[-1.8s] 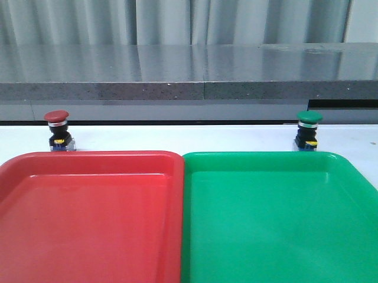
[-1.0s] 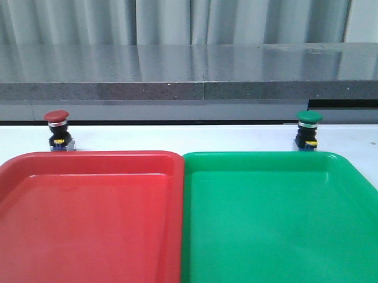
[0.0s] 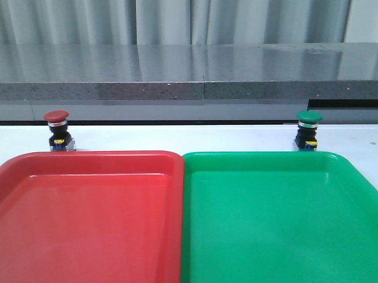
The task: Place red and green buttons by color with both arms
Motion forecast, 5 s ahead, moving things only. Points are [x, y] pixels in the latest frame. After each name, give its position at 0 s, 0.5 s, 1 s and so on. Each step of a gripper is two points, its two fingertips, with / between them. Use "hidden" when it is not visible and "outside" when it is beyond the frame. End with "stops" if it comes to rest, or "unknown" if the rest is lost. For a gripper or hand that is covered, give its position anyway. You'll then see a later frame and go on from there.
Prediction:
red push button: [59, 131] [59, 131] [59, 131] [59, 131] [59, 131] [59, 131] [61, 131] [60, 112] [65, 100] [59, 148] [53, 177]
robot's left gripper: outside outside outside/[34, 61] [34, 93]/[74, 86] [47, 122]/[85, 115] [58, 136]/[94, 128] [66, 136]/[85, 132] [67, 124]/[84, 120] [72, 95]/[91, 91] [68, 151]/[90, 146] [60, 179]/[83, 174]

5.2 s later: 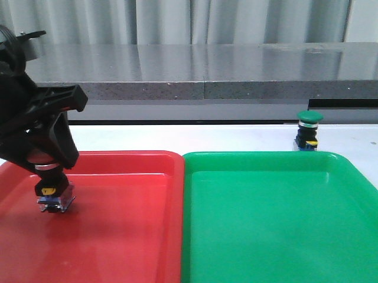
robot's left gripper: [58, 182]/[83, 176] [53, 181]/[91, 172] [30, 101]/[49, 97] outside outside stops

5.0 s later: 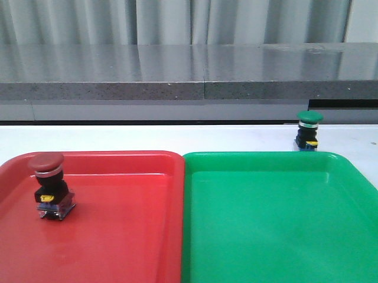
green push button: [308, 131] [308, 131] [308, 131] [308, 131] [308, 131] [308, 131] [310, 120] [307, 89] [283, 151] [282, 175] [281, 193]
robot's right gripper: outside outside outside [343, 64]/outside [298, 92]/[335, 97] [284, 130]/[319, 134] [293, 131]/[314, 133] [285, 76]/[310, 77] [256, 161]/[285, 161] [258, 192]/[287, 192] [248, 192]/[297, 191]

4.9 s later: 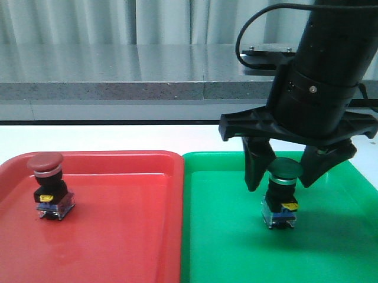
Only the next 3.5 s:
robot's right gripper: [251, 192]/[293, 191] [277, 113]/[326, 119] outside outside stops

